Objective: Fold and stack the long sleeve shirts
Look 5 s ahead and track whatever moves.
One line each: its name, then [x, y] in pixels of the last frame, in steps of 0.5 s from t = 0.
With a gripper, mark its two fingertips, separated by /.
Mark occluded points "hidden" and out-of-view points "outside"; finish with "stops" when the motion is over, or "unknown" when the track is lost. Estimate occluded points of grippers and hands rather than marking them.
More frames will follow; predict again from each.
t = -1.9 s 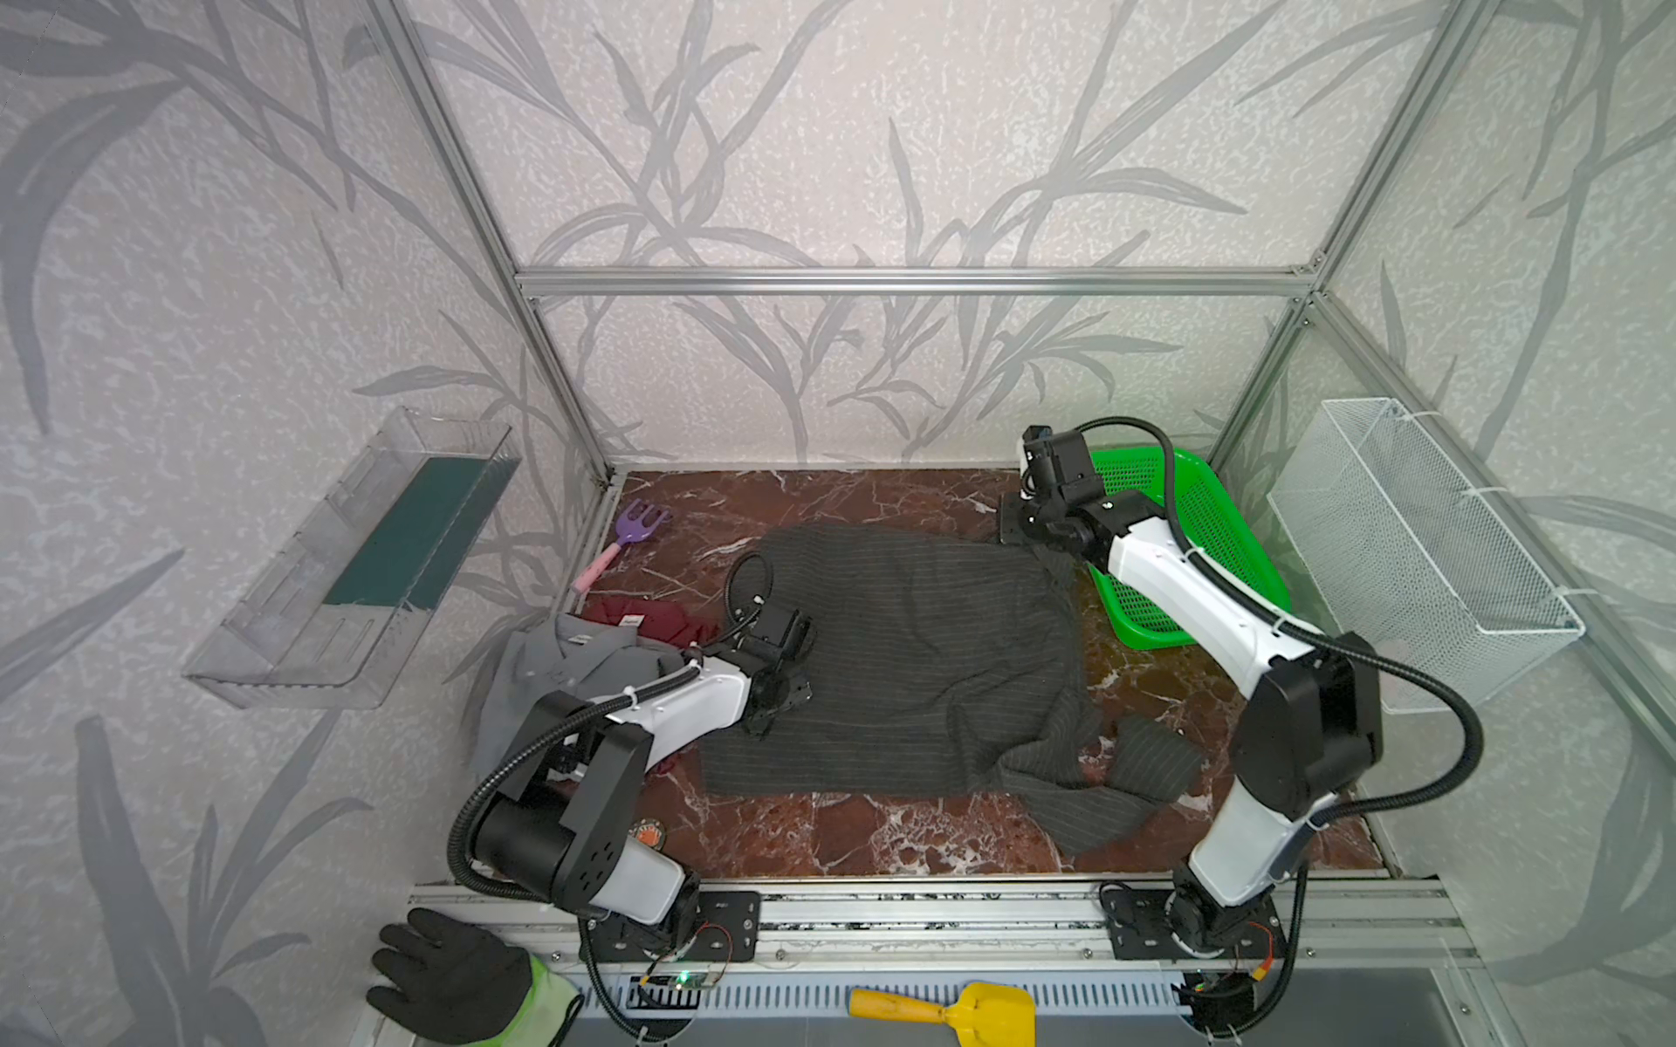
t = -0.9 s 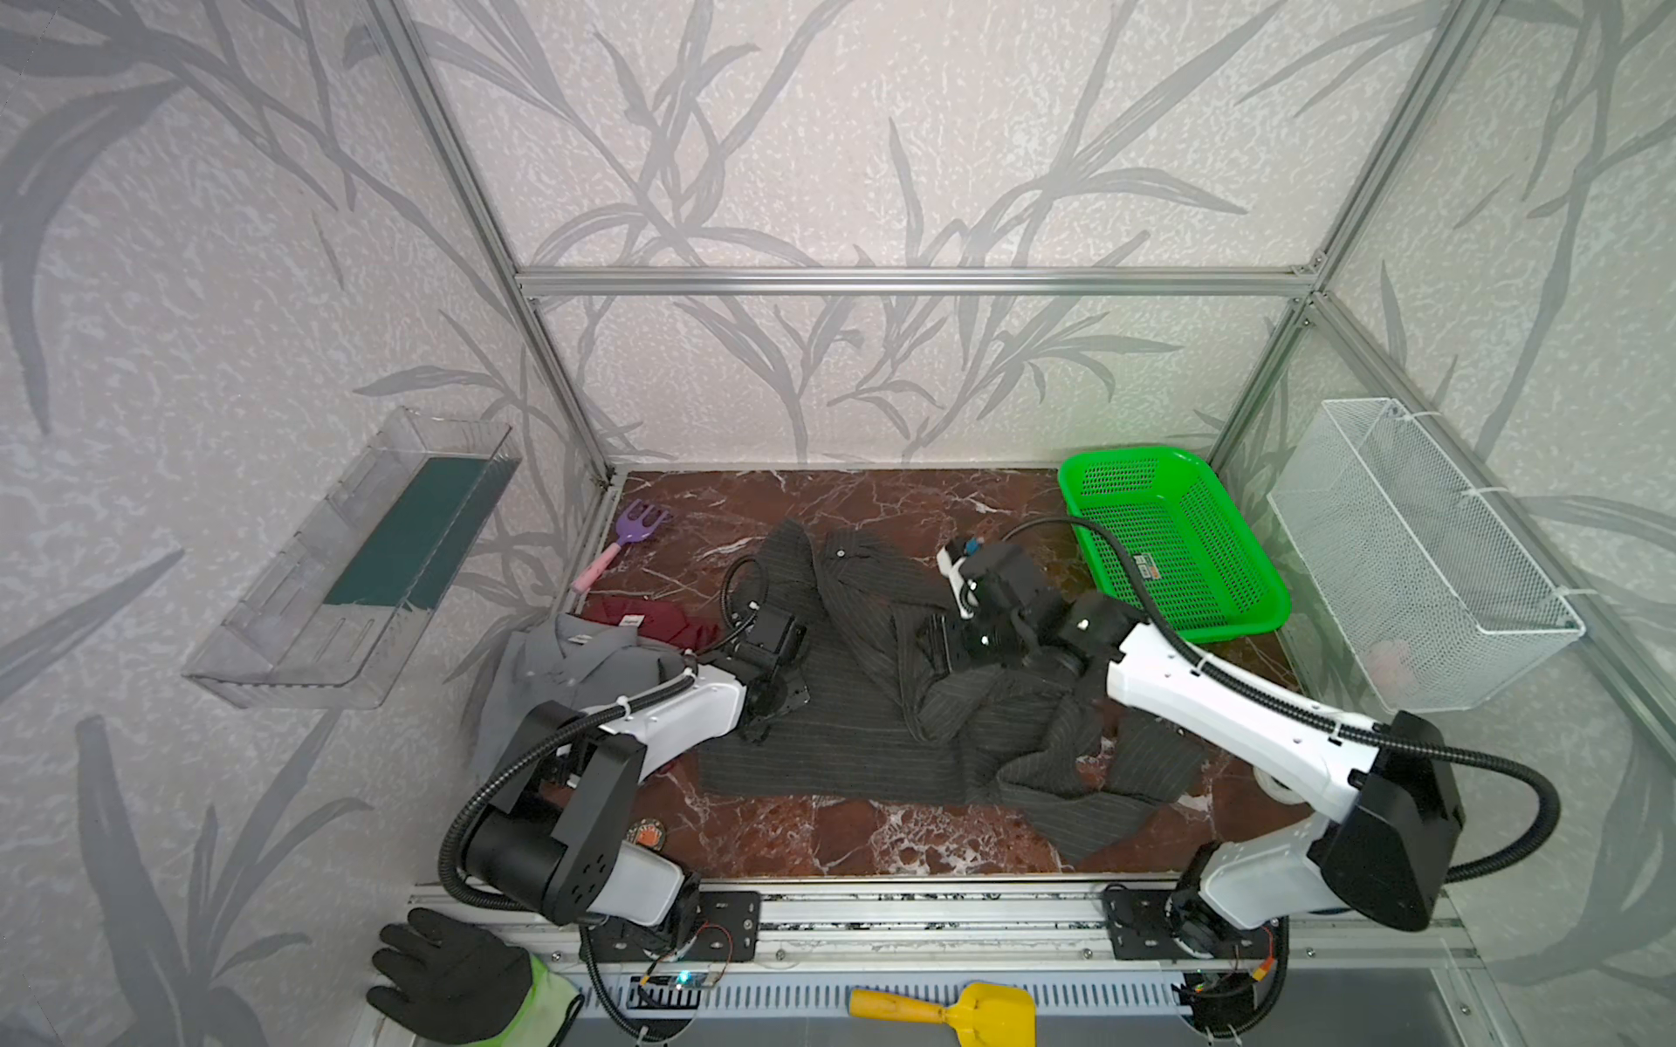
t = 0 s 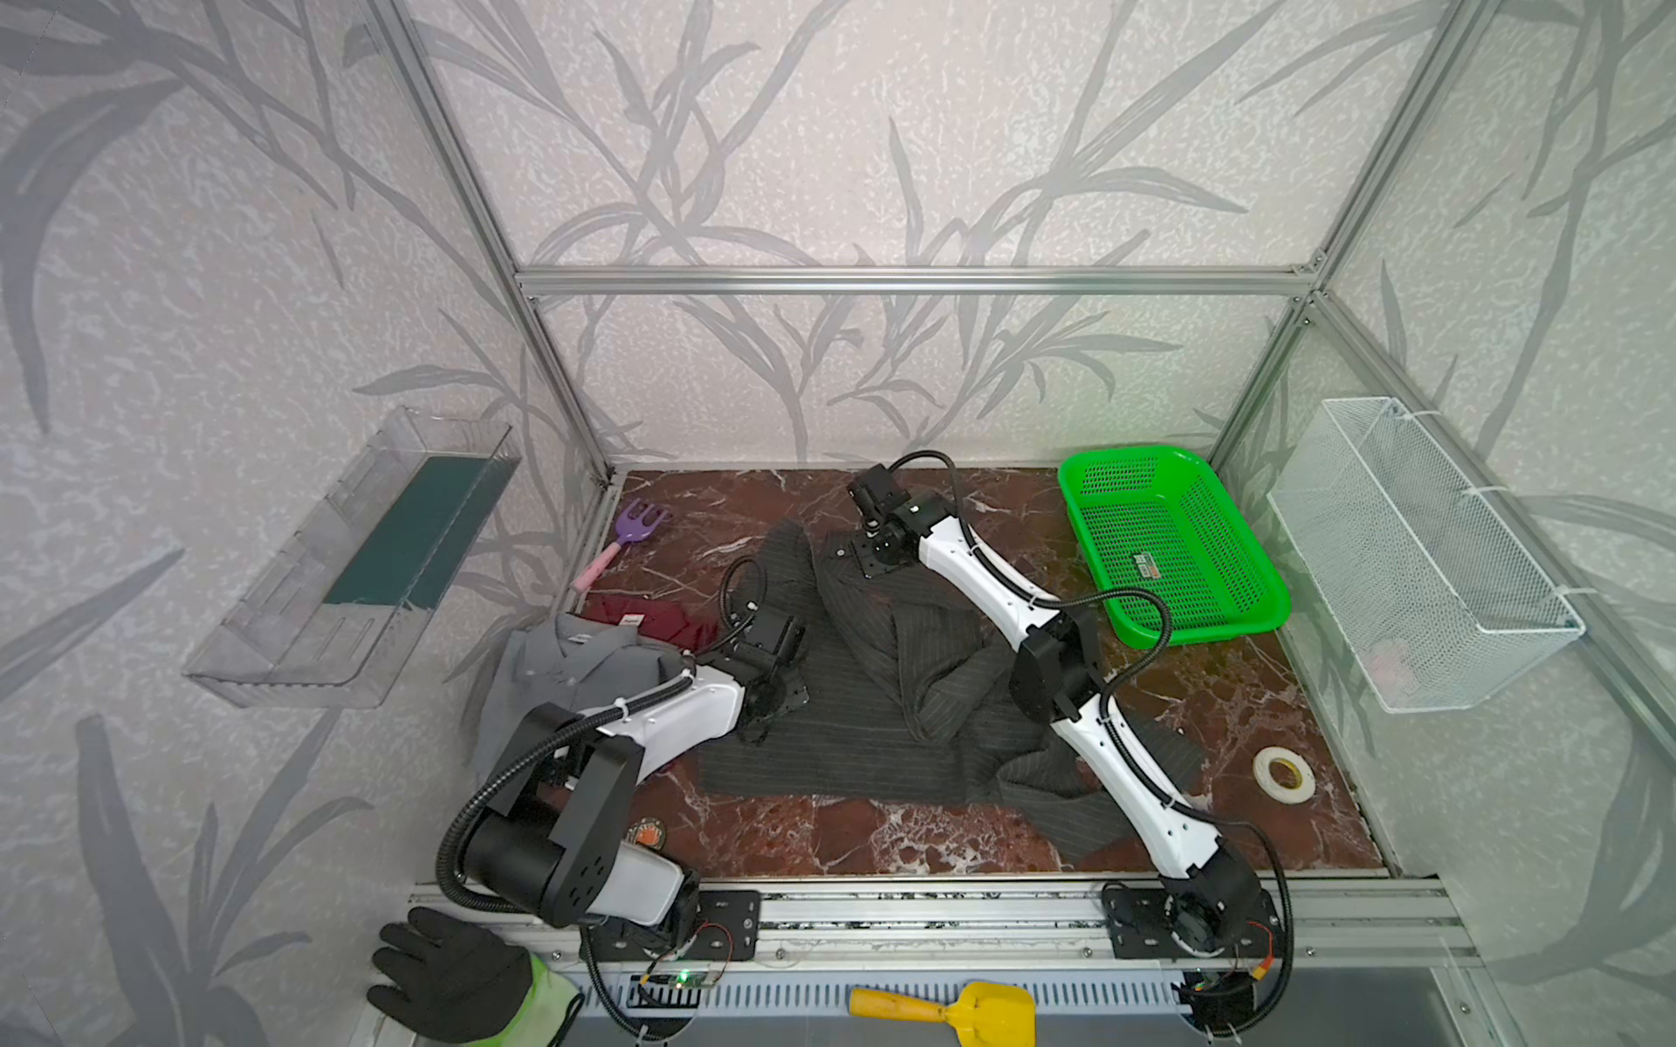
dark grey pinstriped long sleeve shirt: [924, 701] [924, 701] [924, 700] [924, 698] [924, 698] [924, 705] [924, 713] [924, 715] [924, 715] [926, 703] [931, 665]
right gripper: [848, 552]/[867, 576] [872, 568]/[883, 581] [898, 522]/[907, 535] [924, 476]/[931, 489] [941, 454]/[947, 467] [921, 525]/[928, 537] [900, 596]/[910, 606] [883, 616]/[893, 627] [893, 618]/[905, 626] [925, 542]/[935, 553] [1005, 404]/[1010, 417]

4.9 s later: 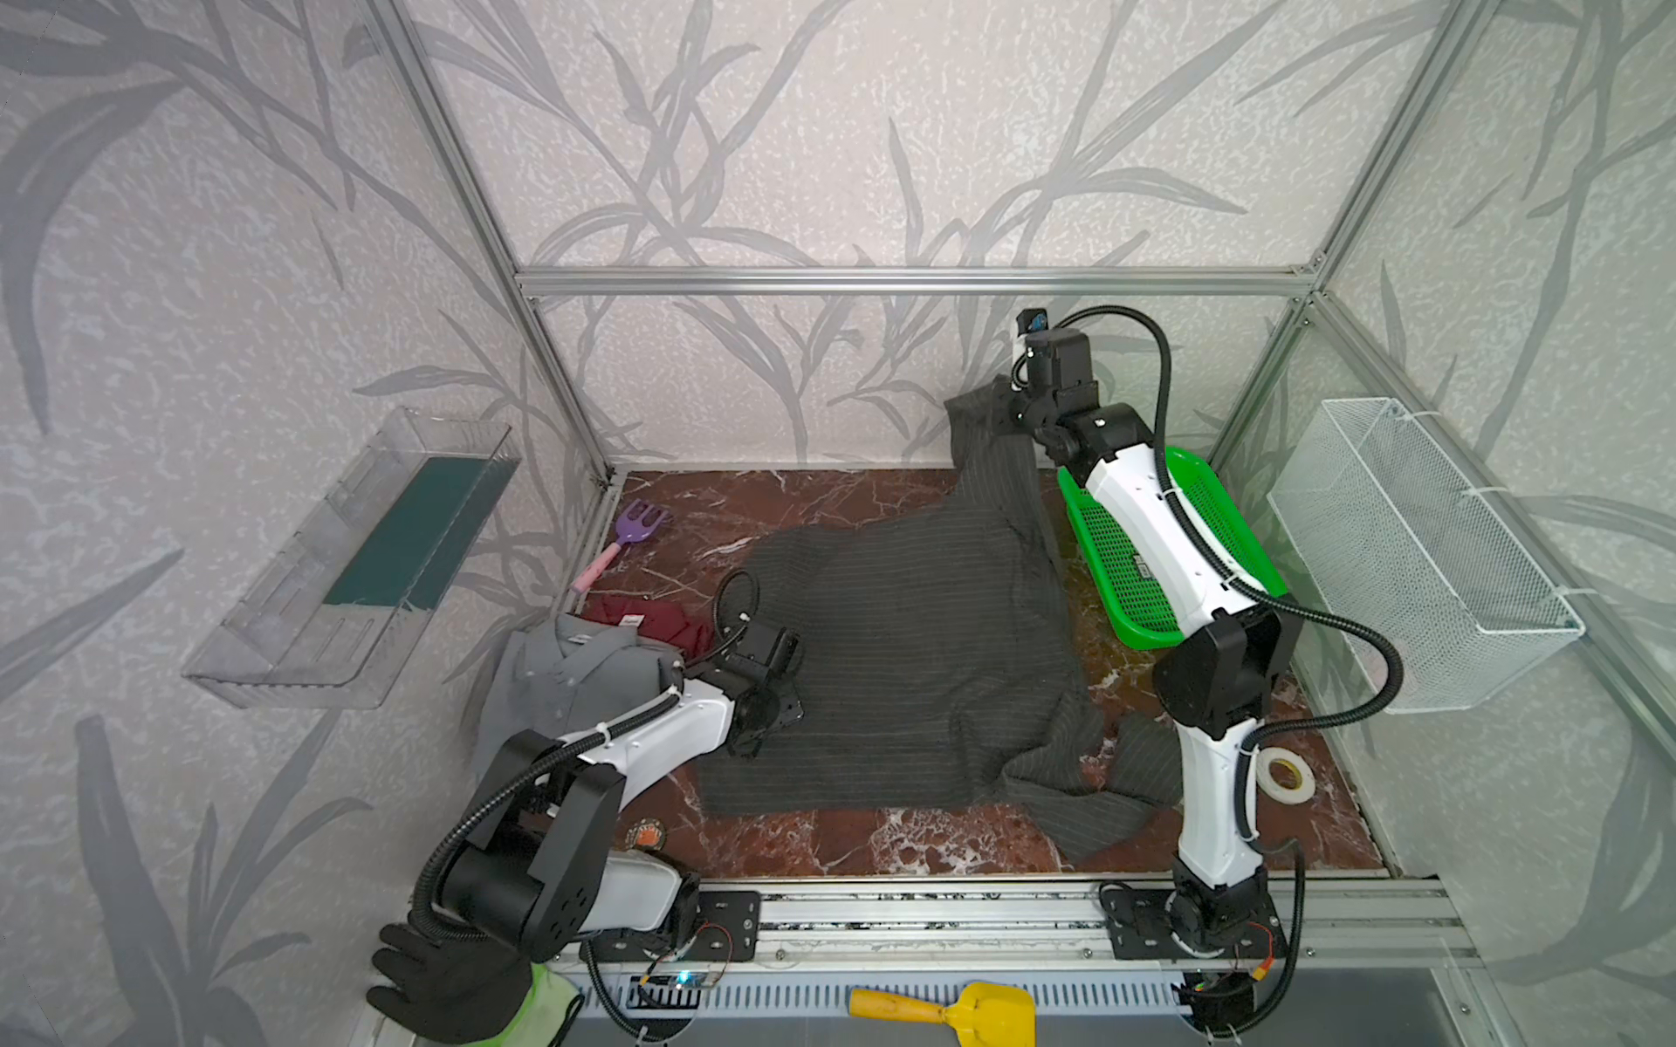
dark grey pinstriped long sleeve shirt: [932, 665] [924, 665] [921, 665] [918, 665] [916, 665] [915, 665] [914, 665] [914, 665] [915, 668] [921, 683] [927, 699]
left gripper: [799, 712]/[783, 725] [799, 712]/[783, 725] [785, 653]/[780, 659] [771, 593]/[777, 592] [762, 555]/[775, 550] [762, 549]/[775, 545] [762, 543]/[775, 540] [756, 535]/[769, 533] [752, 541]/[763, 539] [765, 600]/[765, 605] [778, 660]/[767, 670]
right gripper: [1003, 398]/[1008, 411] [1013, 427]/[1019, 440] [1012, 434]/[1018, 447] [1011, 441]/[1017, 454] [1011, 444]/[1016, 457] [1011, 442]/[1016, 455] [1011, 440]/[1016, 453] [1024, 444]/[1029, 458] [1040, 461]/[1045, 477] [1056, 529]/[1061, 545] [1071, 597]/[1076, 612]

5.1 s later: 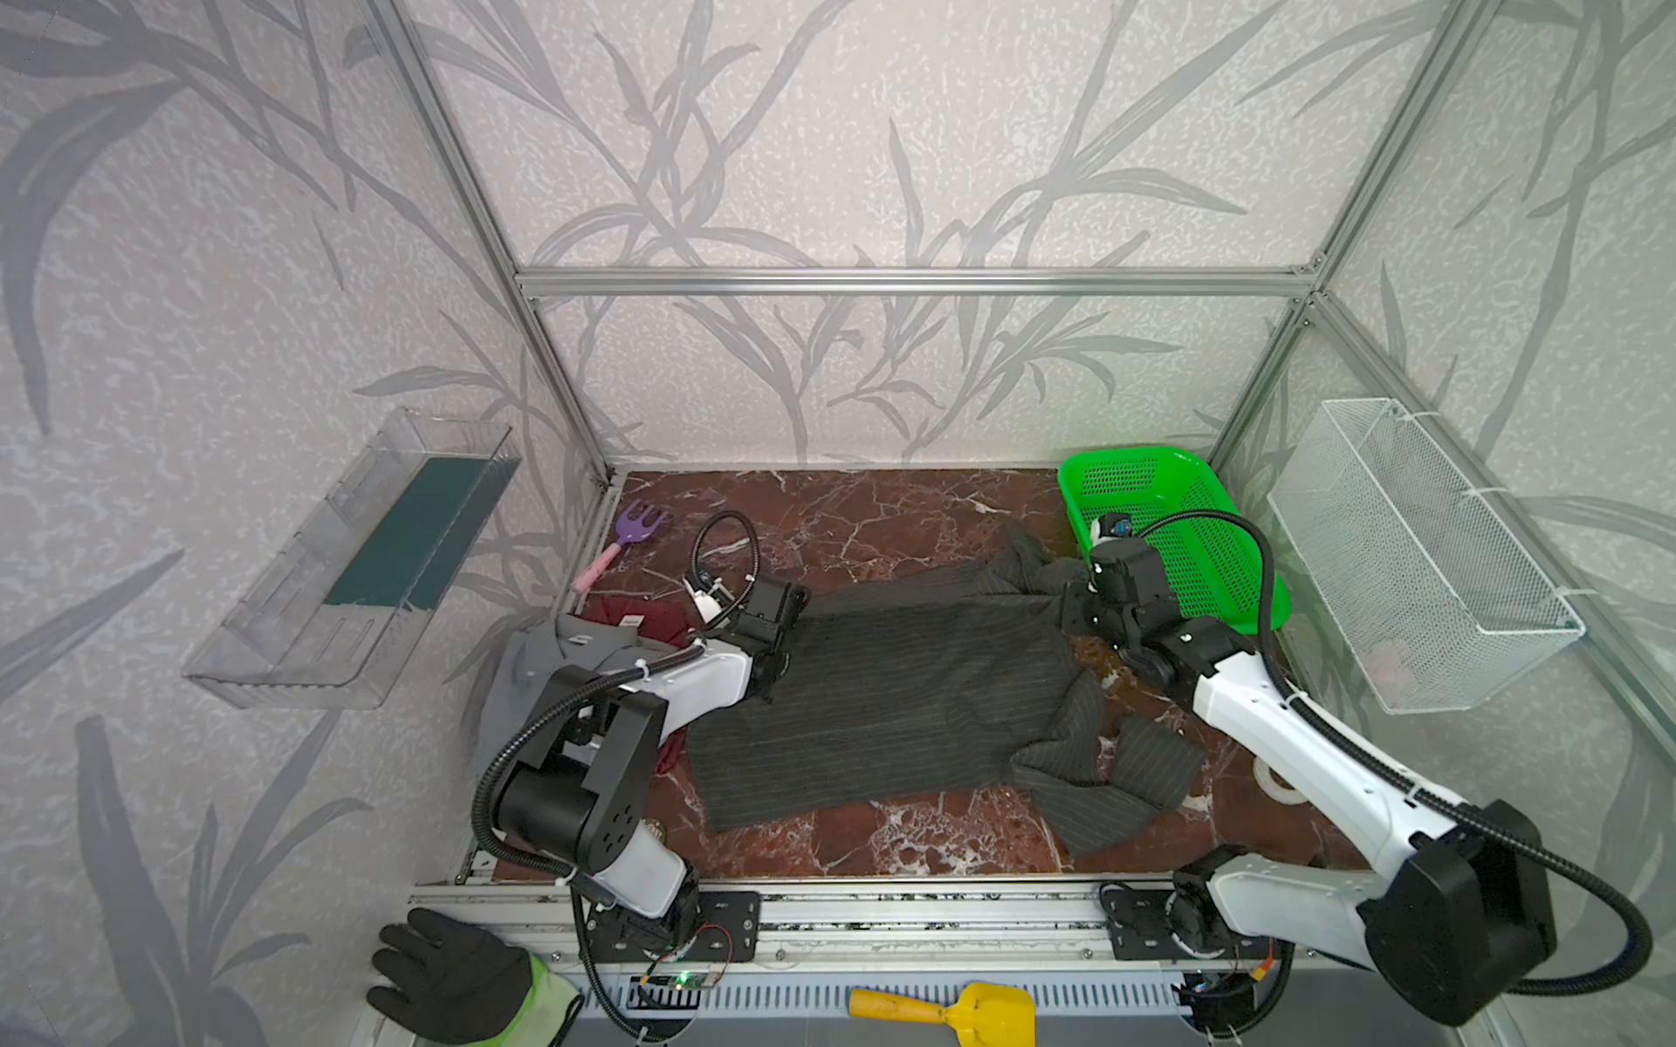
left gripper: [783, 667]/[772, 678] [769, 696]/[759, 707] [769, 694]/[758, 705] [779, 680]/[765, 693] [788, 675]/[768, 701] [796, 670]/[770, 709] [796, 670]/[770, 709] [797, 669]/[770, 709] [816, 661]/[783, 708] [911, 676]/[877, 715] [1018, 717]/[979, 735]
right gripper: [1071, 605]/[1076, 620] [1065, 648]/[1073, 664] [1048, 666]/[1061, 689] [1048, 604]/[1057, 636] [1026, 573]/[1038, 595] [1003, 542]/[1019, 555] [1018, 539]/[1032, 550] [1057, 546]/[1068, 558] [1115, 589]/[1126, 604] [1134, 625]/[1144, 641] [1146, 643]/[1156, 659]

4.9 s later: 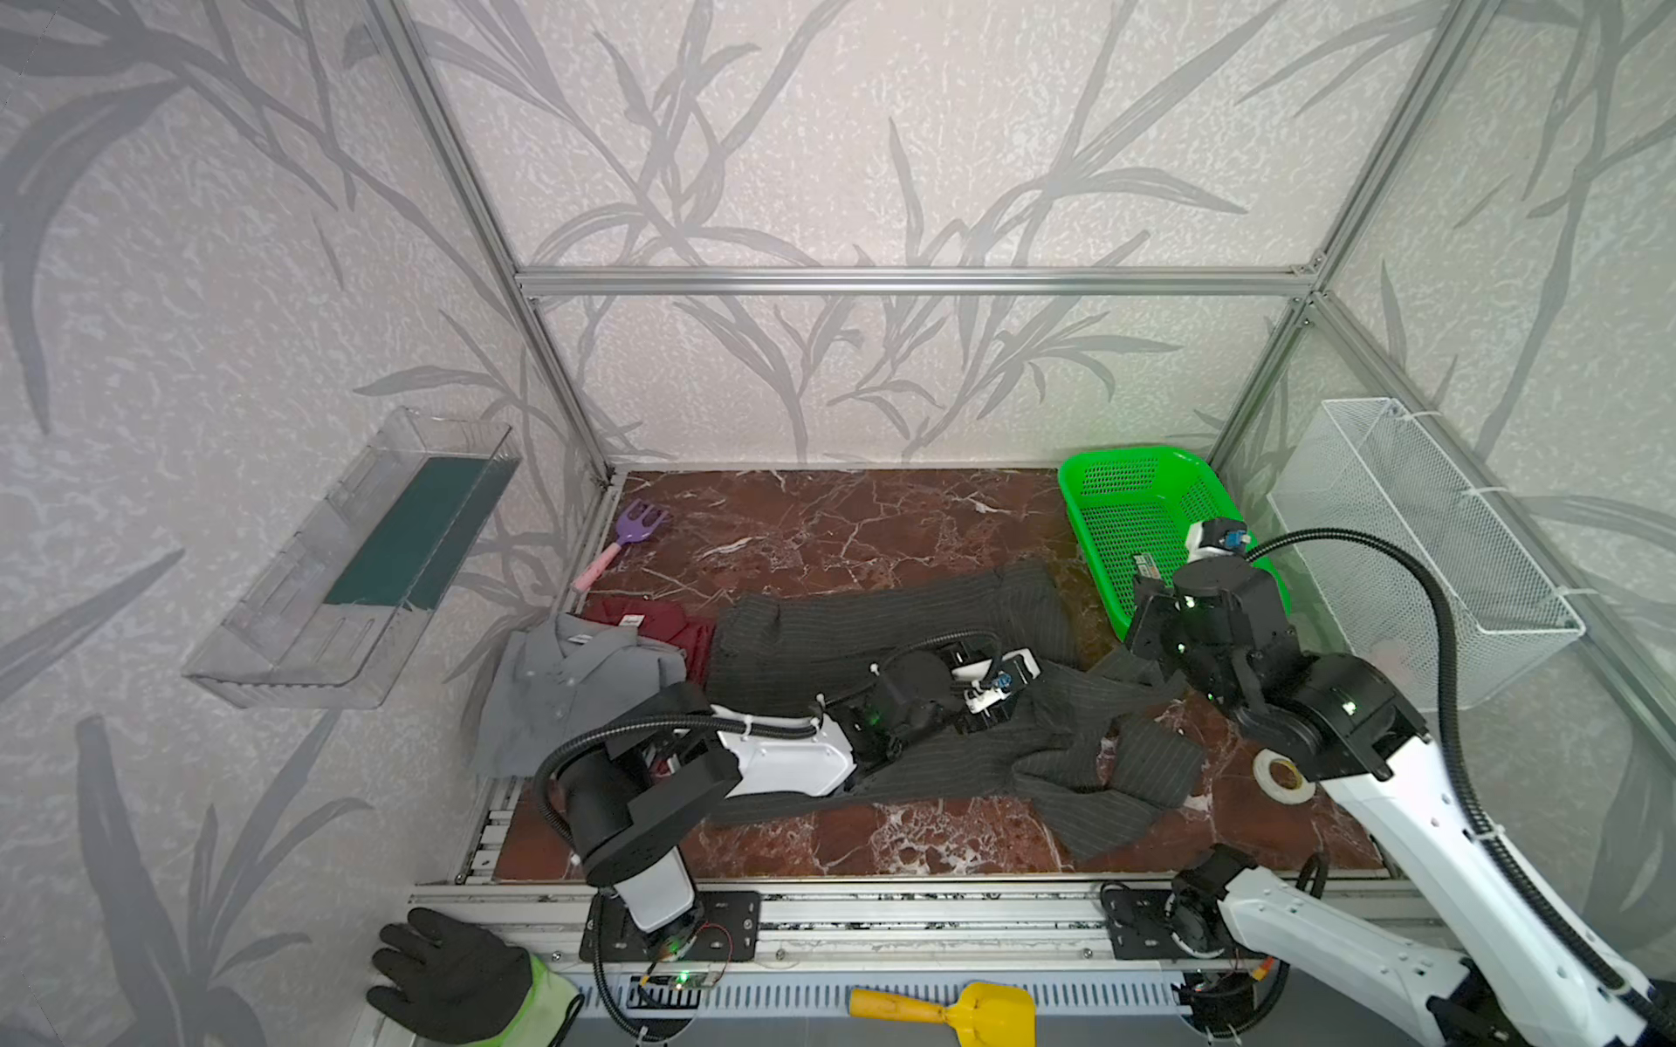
left gripper: [1006, 712]/[966, 733] [1068, 736]/[1029, 743] [1082, 783]/[1053, 798] [1113, 809]/[1084, 817] [1102, 822]/[1079, 825] [1110, 793]/[1089, 804] [1074, 699]/[1058, 717] [1058, 667]/[1045, 694] [1041, 613]/[1030, 654] [1037, 592]/[1027, 644] [1042, 592]/[1029, 649]
right gripper: [1142, 641]/[1152, 657] [1163, 652]/[1173, 667] [1189, 662]/[1205, 688] [1186, 670]/[1205, 699] [1186, 670]/[1205, 699] [1191, 644]/[1210, 675] [1181, 662]/[1197, 696] [1178, 652]/[1194, 683] [1130, 667]/[1149, 709] [1097, 675]/[1118, 730] [1095, 657]/[1108, 720]

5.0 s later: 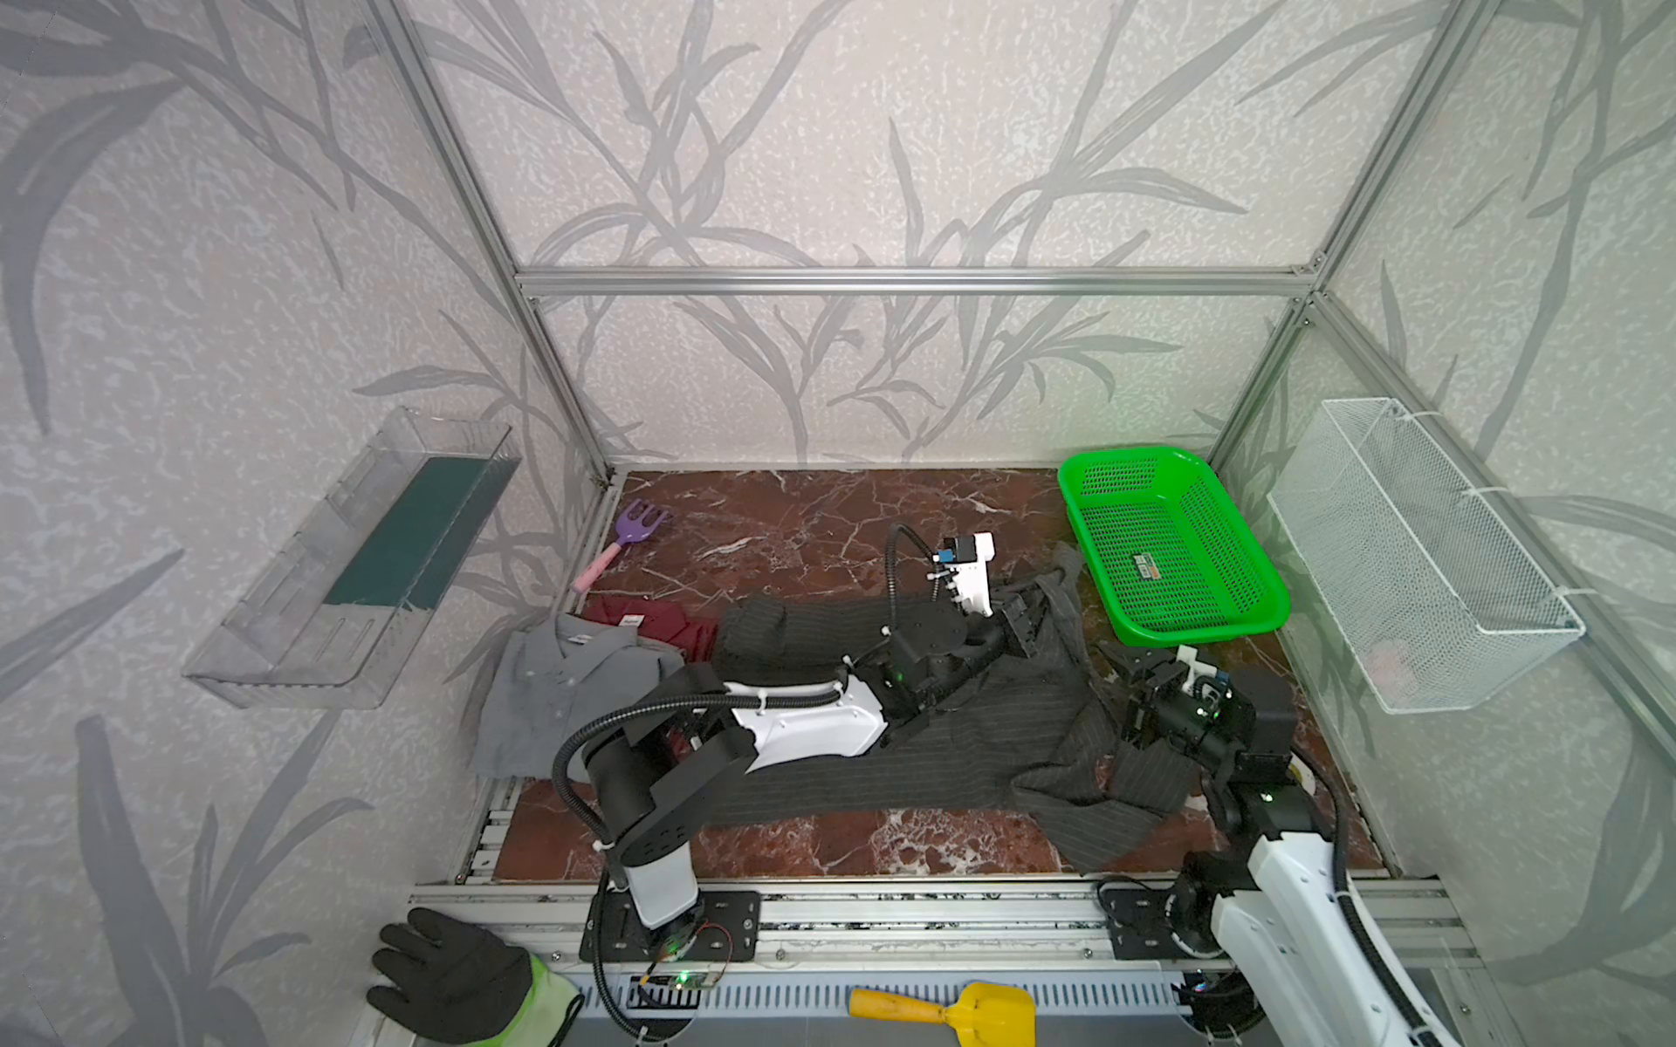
left gripper: [1042, 592]/[1029, 649] [1046, 593]/[1031, 651] [1049, 594]/[1033, 653] [1053, 608]/[1031, 667] [1058, 629]/[1029, 689] [966, 584]/[954, 656] [822, 581]/[829, 641] [706, 618]/[727, 659] [681, 599]/[715, 665] stops
right gripper: [1095, 657]/[1108, 720] [1078, 650]/[1093, 710] [1071, 648]/[1088, 705] [1099, 635]/[1115, 673] [1153, 597]/[1164, 616] [1124, 531]/[1133, 544] [987, 494]/[995, 511] [837, 501]/[846, 521] [775, 576]/[788, 592] [760, 635]/[780, 644] [761, 611]/[782, 627]

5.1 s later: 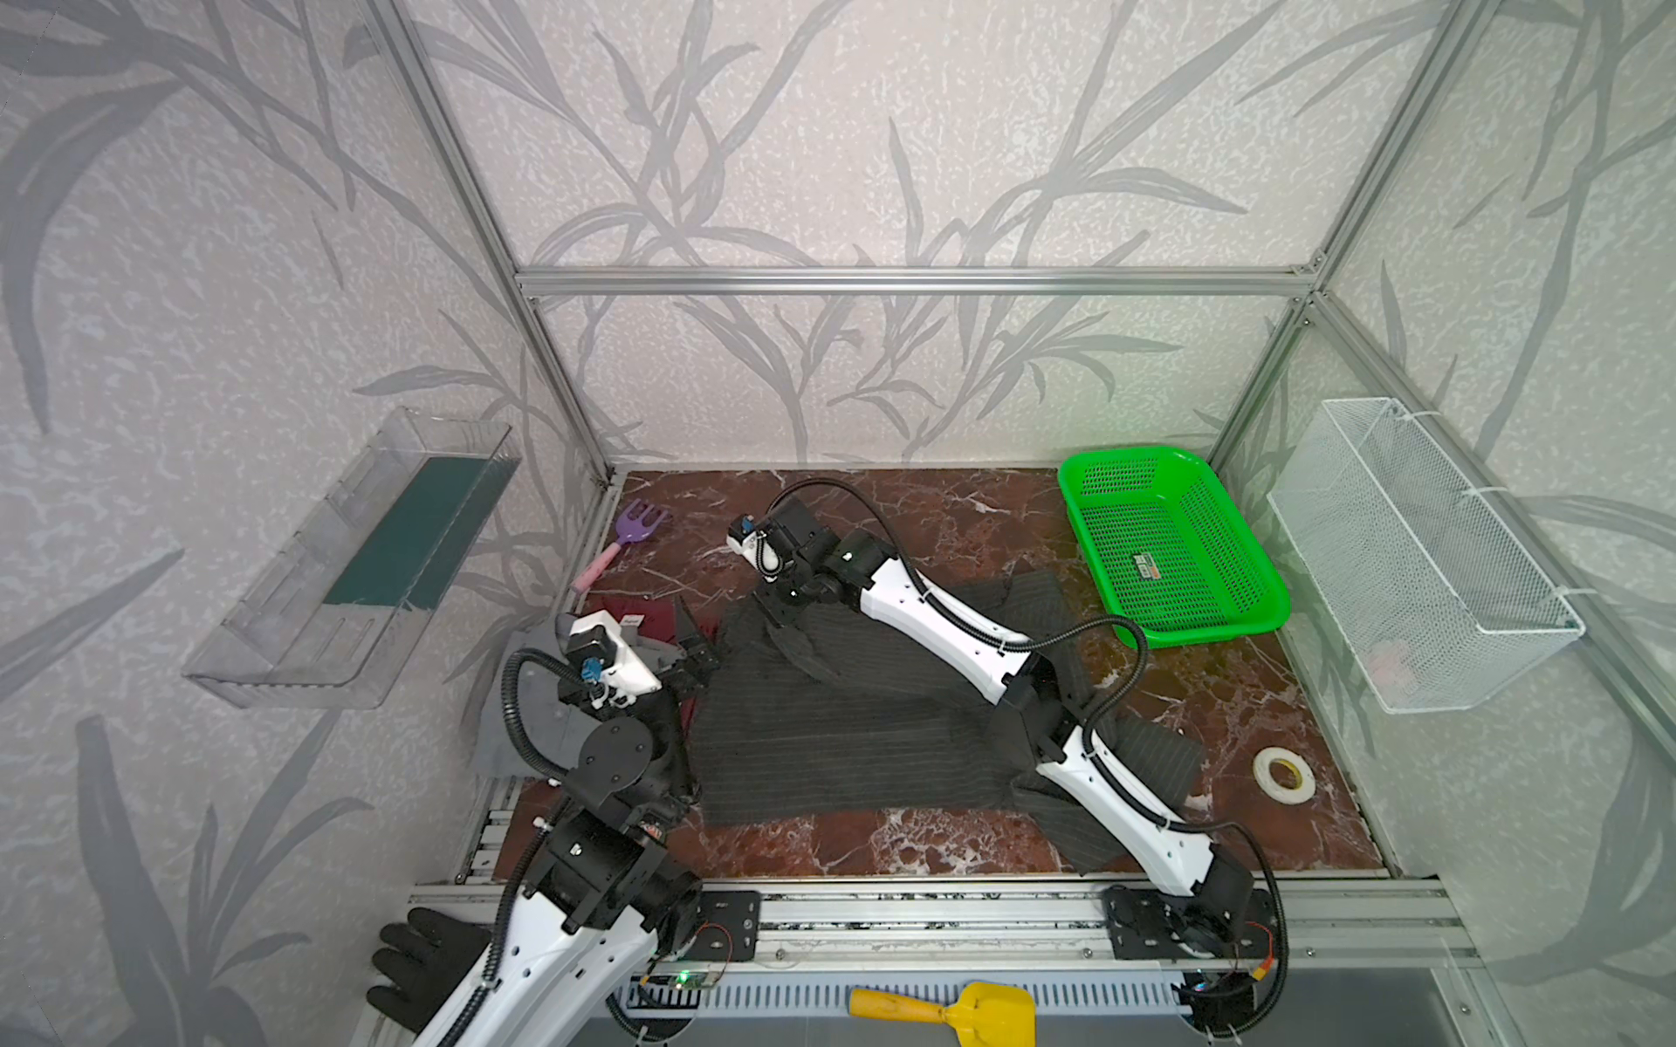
dark grey pinstriped long sleeve shirt: [930, 712] [930, 712] [930, 712] [930, 712] [930, 712] [930, 712] [937, 708] [958, 691] [953, 688] [953, 679] [953, 669]
left gripper: [681, 599]/[715, 665] [681, 599]/[715, 665] [712, 600]/[736, 666] [743, 601]/[758, 667] [775, 605]/[780, 670] [799, 623]/[789, 667] [821, 632]/[803, 656] [835, 619]/[820, 637] [848, 615]/[833, 631] [833, 606]/[813, 625] [817, 596]/[793, 619]
right gripper: [762, 602]/[783, 620] [702, 660]/[731, 670] [797, 631]/[820, 647] [893, 603]/[909, 624] [985, 578]/[995, 605] [997, 597]/[1010, 618] [1008, 602]/[1024, 620] [1030, 597]/[1049, 615] [1011, 597]/[1032, 612] [1011, 574]/[1030, 593] [1011, 551]/[1028, 574]

